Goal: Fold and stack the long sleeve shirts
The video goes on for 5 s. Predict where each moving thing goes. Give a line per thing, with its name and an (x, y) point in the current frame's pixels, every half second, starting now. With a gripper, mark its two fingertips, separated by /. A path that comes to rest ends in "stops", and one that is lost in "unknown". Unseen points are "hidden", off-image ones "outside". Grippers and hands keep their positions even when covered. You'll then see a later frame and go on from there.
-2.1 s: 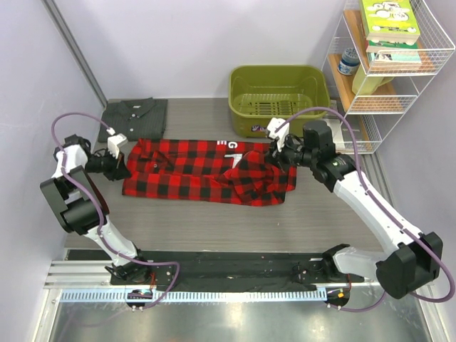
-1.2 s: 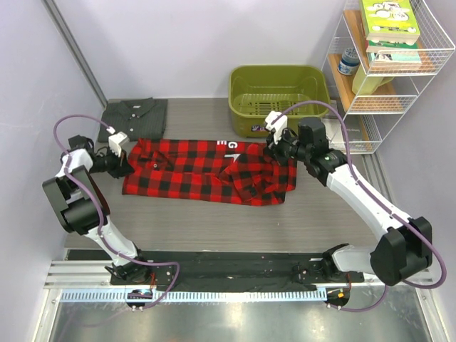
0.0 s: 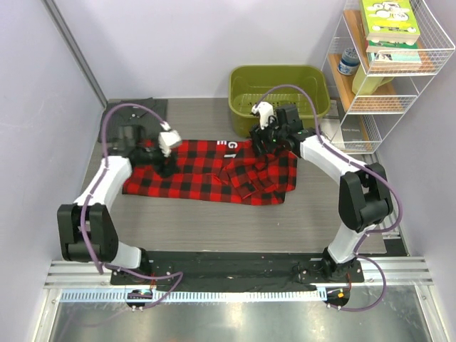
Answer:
red and black plaid shirt: (210, 172) (210, 172) (209, 172) (207, 172) (209, 172) (213, 174) (215, 171) (216, 166) stops
robot's left gripper: (175, 158)/(181, 170) (242, 181)/(244, 192) (254, 181)/(258, 193) (255, 186)/(256, 189) (225, 173)/(225, 173) (179, 161)/(179, 161) (197, 129)/(197, 129) (218, 100)/(218, 100) (221, 98)/(221, 98) (207, 112)/(207, 112) (212, 111)/(212, 111)
robot's right gripper: (254, 148)/(264, 139) (275, 174)/(281, 171) (277, 194)/(281, 194) (278, 195)/(282, 195) (285, 196)/(288, 196) (286, 196)/(290, 196) (275, 163)/(279, 161) (245, 179)/(247, 175) (231, 170)/(232, 167) (239, 177)/(243, 164) (253, 185)/(259, 169)

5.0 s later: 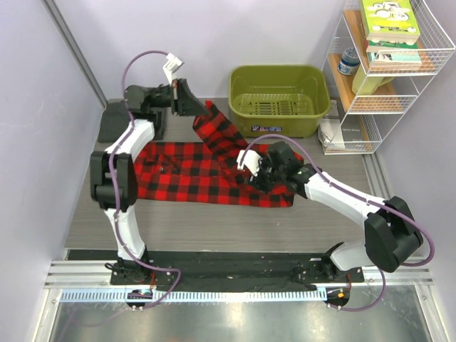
robot's left gripper: (210, 112)/(210, 112) (216, 120)/(211, 111) (209, 134)/(205, 121) (222, 144)/(215, 132) (179, 123)/(198, 113) (143, 127)/(171, 129) (140, 148)/(162, 136) (153, 167)/(167, 148) (185, 174)/(195, 154) (200, 174)/(203, 165) (206, 175)/(211, 165)
robot's right gripper: (253, 185)/(258, 169) (257, 184)/(264, 168) (258, 172)/(268, 155) (260, 172)/(269, 154) (261, 172)/(272, 153) (237, 173)/(247, 158) (219, 162)/(230, 156) (219, 158)/(219, 158) (210, 169)/(210, 169) (210, 173)/(210, 173) (208, 175)/(208, 175)

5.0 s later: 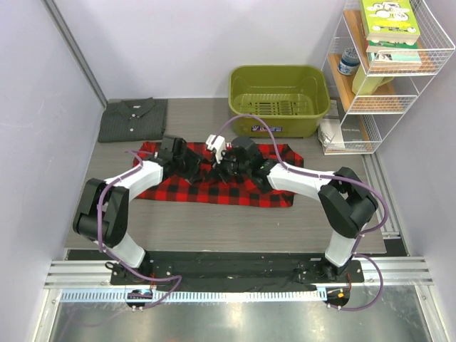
robot's left gripper: (205, 176)/(210, 163) (206, 162)/(206, 162) (187, 162)/(187, 162) (175, 159)/(175, 159) (168, 166)/(169, 166) (141, 154)/(153, 159) (151, 176)/(161, 180) (144, 185)/(153, 189) (130, 162)/(148, 159) (131, 176)/(146, 170) (135, 160)/(151, 161)
robot's right gripper: (208, 175)/(208, 175) (210, 176)/(216, 165) (242, 168)/(256, 155) (246, 175)/(259, 164) (251, 174)/(258, 169) (253, 173)/(259, 169) (258, 179)/(263, 175) (263, 188)/(265, 185) (256, 178)/(259, 175) (255, 179)/(258, 176) (250, 186)/(253, 182)

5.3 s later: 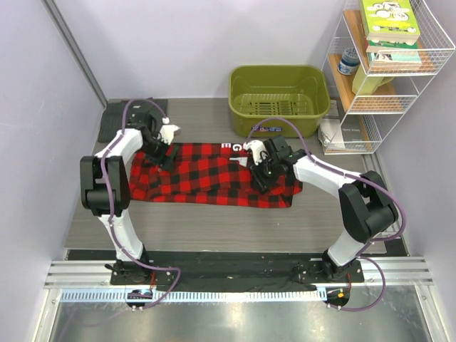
red and black plaid shirt: (214, 175) (194, 182) (170, 189) (161, 180) (157, 175) (157, 175) (157, 175) (157, 175) (160, 175) (169, 175) (181, 174)
robot's left gripper: (160, 165)/(173, 171) (122, 201)/(131, 204) (115, 197)/(132, 199) (119, 186)/(135, 188) (136, 187)/(148, 193) (138, 204)/(145, 211) (138, 206)/(146, 213) (136, 200)/(146, 206) (137, 203)/(143, 209) (166, 206)/(168, 210) (192, 200)/(194, 203)
robot's right gripper: (255, 188)/(260, 183) (252, 189)/(254, 186) (236, 181)/(236, 181) (212, 146)/(212, 146) (220, 143)/(220, 142) (219, 164)/(219, 164) (220, 158)/(220, 158) (202, 159)/(202, 159) (208, 152)/(208, 152) (217, 134)/(217, 134) (219, 129)/(220, 127)

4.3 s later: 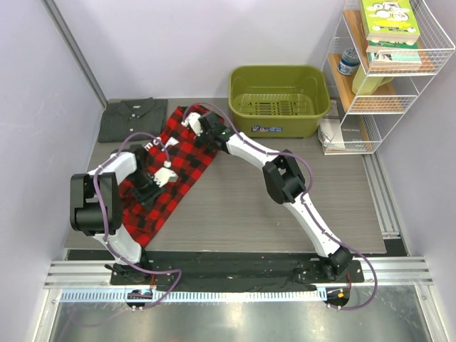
red and black plaid shirt: (164, 175) (176, 174) (187, 173) (188, 173) (196, 172) (197, 172) stops
robot's left gripper: (147, 208)/(150, 212) (186, 203)/(188, 206) (170, 187)/(173, 190) (163, 208)/(166, 210) (180, 212)/(183, 216) (179, 177)/(188, 200) (170, 216)/(168, 240) (169, 226)/(164, 249) (168, 227)/(166, 239) (168, 229)/(168, 229) (171, 221)/(171, 221)
robot's right gripper: (211, 142)/(211, 142) (222, 127)/(222, 127) (207, 135)/(210, 131) (209, 168)/(211, 166) (219, 153)/(222, 150) (223, 160)/(231, 138) (244, 232)/(237, 209) (231, 237)/(221, 214) (223, 223)/(221, 217) (227, 220)/(227, 220) (232, 225)/(232, 225)

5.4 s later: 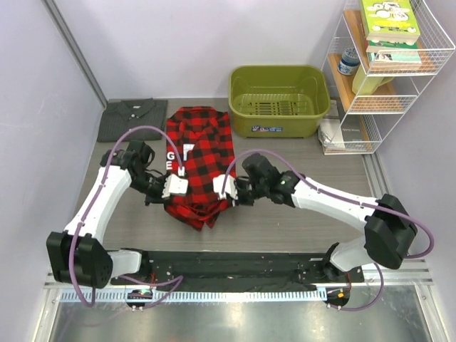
red and black plaid shirt: (199, 166) (201, 159) (203, 154) (204, 151) (204, 151) (204, 153) (207, 169) (208, 179) (208, 179) (208, 177) (207, 174)
robot's left gripper: (173, 204)/(173, 204) (175, 182)/(175, 182) (177, 165)/(177, 165) (177, 160)/(178, 162) (154, 142)/(167, 150) (185, 168)/(191, 172) (184, 196)/(188, 199) (176, 183)/(183, 193) (181, 189)/(184, 194) (183, 187)/(183, 187) (183, 175)/(183, 175)
robot's right gripper: (228, 201)/(228, 201) (224, 168)/(224, 168) (225, 155)/(225, 155) (224, 155)/(225, 150) (225, 149)/(230, 131) (227, 162)/(227, 159) (232, 187)/(232, 184) (232, 191)/(235, 175) (231, 190)/(232, 179) (231, 182)/(231, 182) (229, 168)/(229, 168)

